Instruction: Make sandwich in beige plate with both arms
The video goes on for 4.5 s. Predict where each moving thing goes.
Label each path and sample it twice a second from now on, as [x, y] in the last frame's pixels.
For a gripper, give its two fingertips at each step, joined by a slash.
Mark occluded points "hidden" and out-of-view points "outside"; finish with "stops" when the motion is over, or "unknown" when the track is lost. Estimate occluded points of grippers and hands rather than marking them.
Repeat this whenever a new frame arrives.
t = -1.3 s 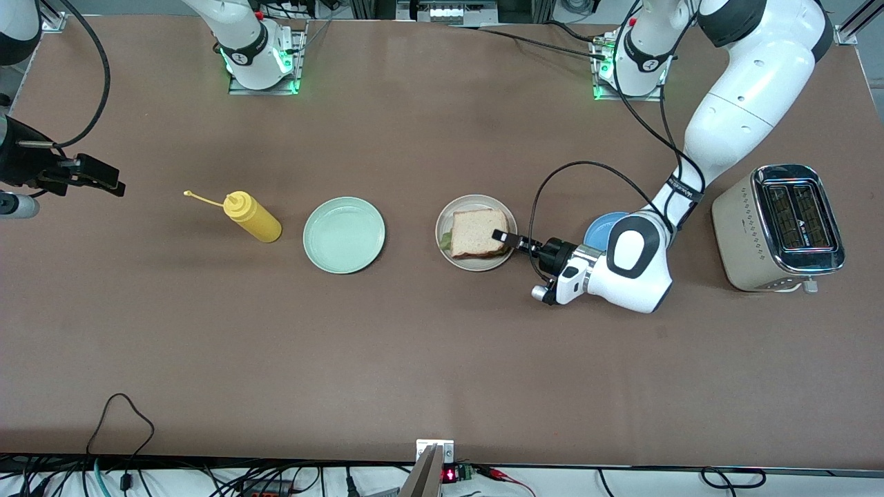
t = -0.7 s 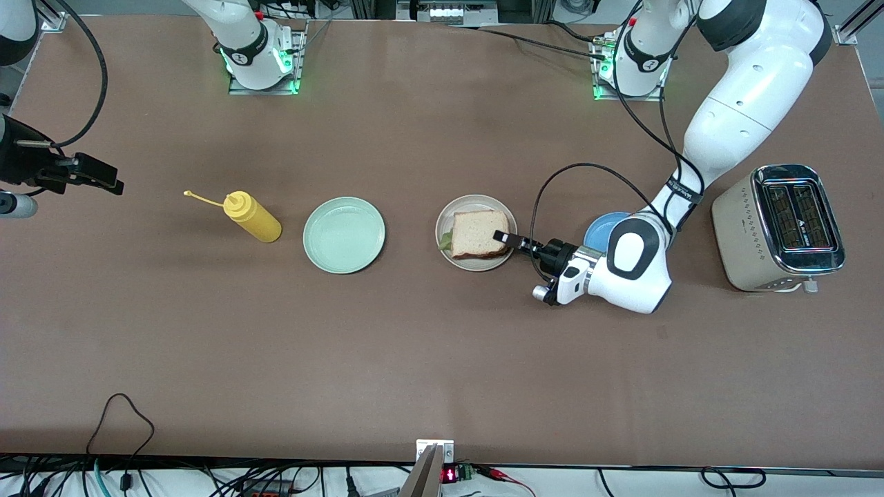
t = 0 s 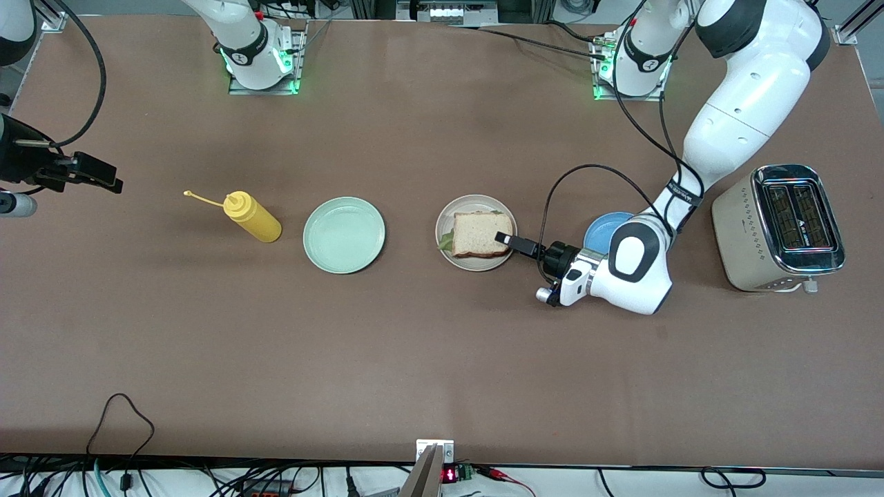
robot's left gripper: [496, 234]/[509, 239] [502, 237]/[517, 244] [507, 240]/[524, 250] [521, 235]/[540, 251] [547, 234]/[572, 254] [640, 248]/[677, 265] [741, 235]/[795, 242] [768, 189]/[826, 187] [763, 196]/[819, 194] [761, 186]/[817, 184]
robot's right gripper: [65, 186]/[118, 187] [67, 187]/[120, 187] [67, 187]/[120, 187] [67, 187]/[120, 187] [91, 188]/[147, 185] [72, 187]/[127, 186] [68, 183]/[122, 183] stops

